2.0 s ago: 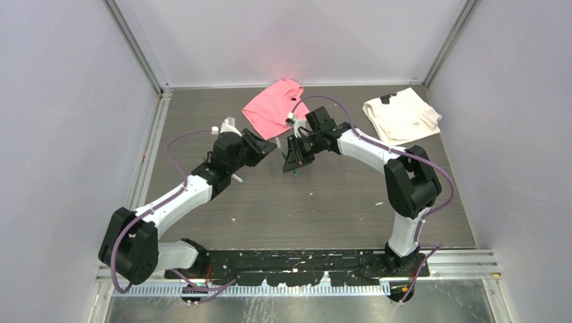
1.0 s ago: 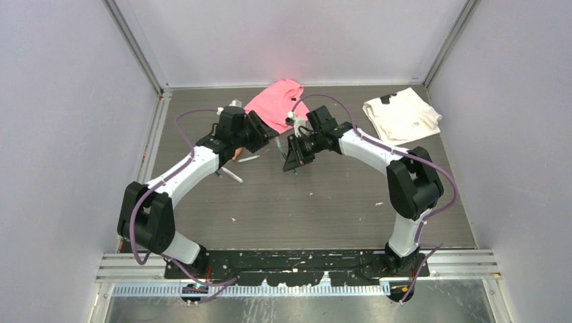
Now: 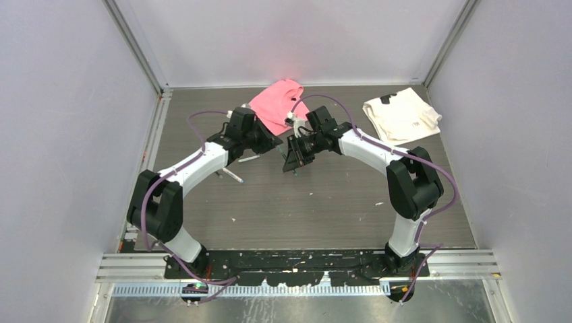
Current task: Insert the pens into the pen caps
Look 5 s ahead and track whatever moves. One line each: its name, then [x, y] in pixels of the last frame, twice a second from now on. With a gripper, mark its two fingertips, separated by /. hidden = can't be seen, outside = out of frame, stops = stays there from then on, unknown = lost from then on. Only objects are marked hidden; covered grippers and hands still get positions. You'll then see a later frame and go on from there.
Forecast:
robot's left gripper: [279, 144]/[281, 142] [275, 145]/[277, 143] [274, 144]/[276, 141] [273, 144]/[275, 142] [269, 144]/[271, 141] [267, 143]/[269, 140] [268, 142]/[269, 139] [268, 140]/[270, 138] [271, 143]/[273, 141] stops

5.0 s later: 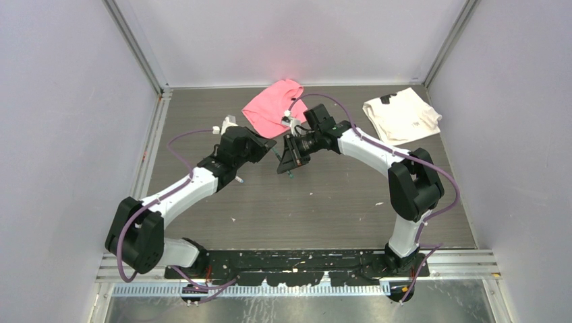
green pen with clear cap: [281, 160] [281, 160] [281, 160] [281, 160] [280, 155] [291, 144] [291, 138] [288, 135] [291, 118] [295, 102] [294, 97]
robot's left gripper: [272, 144]/[274, 142] [269, 142]/[271, 139] [270, 142]/[271, 140] [272, 144]/[274, 141] [274, 139]/[276, 137] [285, 126]/[287, 124] [289, 127]/[291, 126] [286, 144]/[293, 138] [266, 134]/[276, 129] [260, 76]/[267, 84] [277, 65]/[283, 69]
robot's right gripper: [279, 171]/[280, 171] [278, 171]/[280, 171] [278, 171]/[280, 171] [278, 171]/[280, 171] [277, 164]/[278, 164] [288, 150]/[289, 150] [288, 146]/[290, 146] [287, 143]/[288, 143] [287, 136]/[288, 136] [293, 115]/[293, 113] [287, 111]/[287, 109]

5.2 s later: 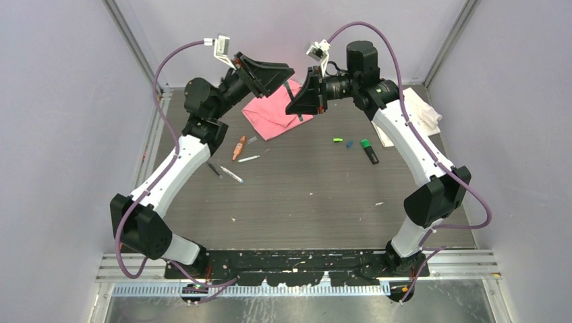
green pen with clear cap: [292, 98] [293, 98] [292, 101] [296, 100] [301, 111] [307, 129] [313, 142] [335, 164] [352, 162] stops
robot's left gripper: [287, 65]/[292, 68] [294, 69]/[295, 69] [291, 75]/[292, 76] [295, 79]/[296, 80] [302, 90]/[303, 91] [299, 107]/[300, 106] [286, 101]/[292, 95] [254, 126]/[263, 121] [253, 137]/[263, 131] [253, 138]/[263, 132] [251, 140]/[264, 136]
robot's right gripper: [286, 111]/[286, 109] [287, 111]/[288, 109] [287, 111]/[287, 110] [292, 111]/[293, 110] [296, 114]/[297, 112] [294, 128]/[295, 126] [300, 145]/[300, 143] [329, 164]/[331, 163] [348, 162]/[350, 161] [350, 164]/[357, 161] [355, 144]/[365, 142]

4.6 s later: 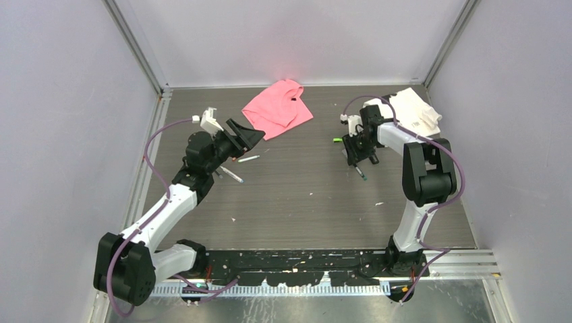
clear pen cap: hidden hidden hidden [252, 140] [252, 140] hidden [256, 148] [262, 174] [265, 180] stops
robot's left gripper: [253, 138]/[263, 132] [251, 140]/[264, 137] [244, 138]/[261, 143] [251, 133]/[258, 137] [251, 139]/[257, 143] [254, 142]/[255, 142] [258, 136]/[260, 137] [260, 177]/[262, 176] [262, 182]/[265, 180] [257, 177]/[267, 173] [216, 167]/[224, 160]
robot's right gripper: [350, 164]/[357, 161] [355, 142]/[365, 140] [344, 142]/[351, 142] [343, 143]/[350, 143] [342, 145]/[349, 146] [342, 145]/[349, 146] [342, 145]/[348, 146] [332, 149]/[338, 149] stops

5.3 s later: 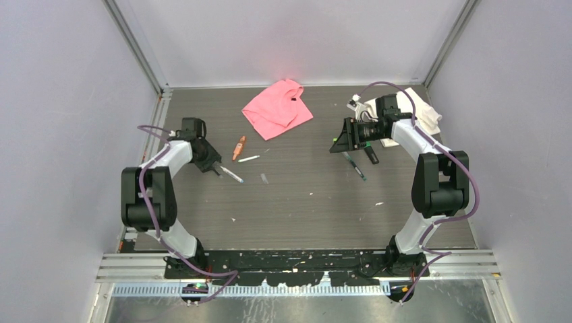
thin black pen: [212, 167] [209, 168] [207, 165] [220, 160] [242, 151] [263, 143] [284, 135] [287, 139] [290, 144] [291, 141] [294, 137]
robot's left gripper: [212, 168]/[219, 162] [208, 171]/[211, 169] [205, 172]/[207, 171] [237, 143]/[238, 142] [281, 139]/[282, 138] [286, 137]/[287, 136] [282, 136]/[286, 130] [271, 130]/[276, 124] [289, 134]/[289, 133] [295, 129]/[295, 128] [291, 127]/[292, 126]
robot's right gripper: [330, 151]/[336, 150] [330, 151]/[336, 150] [330, 152]/[336, 151] [313, 155]/[319, 153] [291, 148]/[298, 147] [284, 149]/[289, 149] [286, 151]/[287, 150] [288, 152]/[289, 152] [289, 155]/[290, 155] [285, 149]/[287, 148] [282, 145]/[283, 145]

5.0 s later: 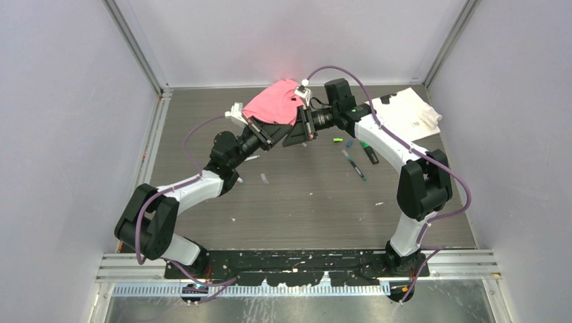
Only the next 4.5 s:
thin black pen: [294, 137] [292, 140] [293, 143] [299, 147] [302, 148] [303, 148] [303, 146] [305, 145] [311, 138] [312, 114]
clear pen cap: [265, 178] [265, 178] [265, 178] [265, 178] [265, 178] [265, 179] [267, 181] [266, 176] [265, 145] [263, 94]
robot's left gripper: [291, 127]/[291, 126] [272, 124]/[275, 118] [246, 135]/[255, 130] [250, 181]/[258, 175] [255, 181]/[263, 176] [259, 177]/[264, 174] [263, 181]/[269, 179] [265, 181]/[267, 180] [263, 139]/[264, 138] [259, 89]/[259, 89]
robot's right gripper: [282, 145]/[283, 145] [282, 147]/[283, 147] [286, 154]/[286, 154] [294, 159]/[295, 158] [296, 160]/[297, 159] [297, 158]/[298, 158] [297, 157]/[298, 157] [299, 156]/[299, 155] [307, 147]/[308, 146] [305, 125]/[305, 123]

